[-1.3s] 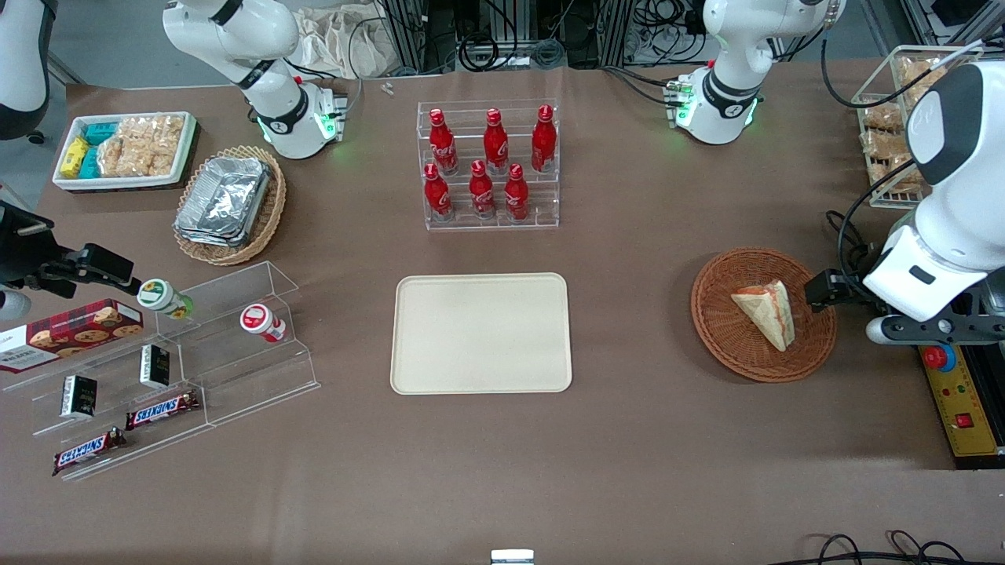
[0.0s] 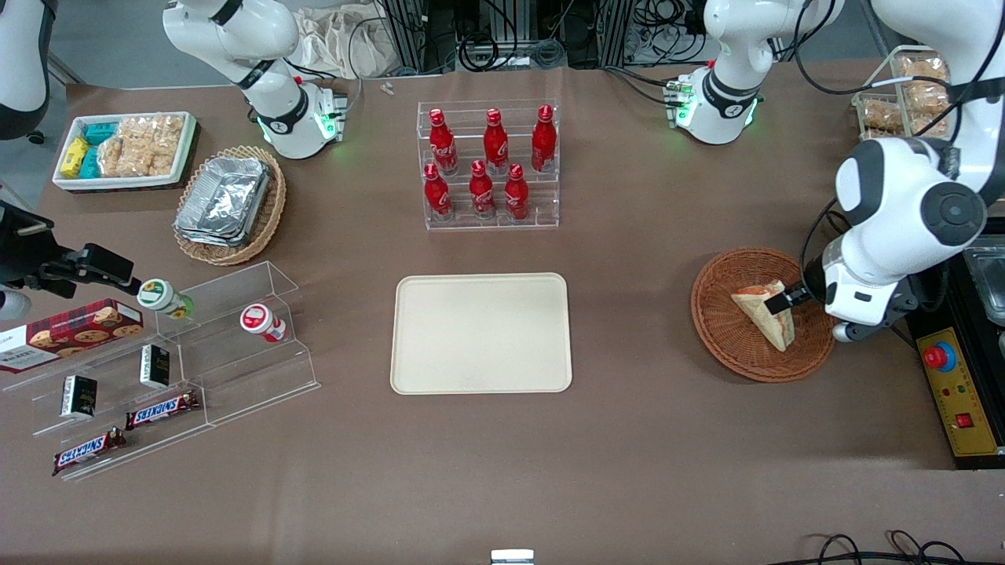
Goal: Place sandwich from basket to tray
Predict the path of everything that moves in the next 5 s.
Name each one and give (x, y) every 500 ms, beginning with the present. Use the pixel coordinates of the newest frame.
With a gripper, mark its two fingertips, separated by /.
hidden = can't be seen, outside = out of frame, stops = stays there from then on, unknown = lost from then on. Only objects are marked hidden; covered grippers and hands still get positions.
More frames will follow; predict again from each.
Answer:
wrapped triangular sandwich: (766, 312) (766, 312) (766, 312) (769, 321) (793, 308) (710, 302) (617, 301) hidden hidden hidden (543, 331)
gripper: (772, 309)/(811, 288) (761, 314)/(795, 291) (753, 322)/(784, 299) (763, 322)/(773, 311) (798, 307)/(803, 301) (727, 287)/(736, 283) (591, 283)/(599, 283) (544, 321)/(551, 322) (536, 324)/(551, 325) (523, 332)/(565, 334) (593, 355)/(645, 348)

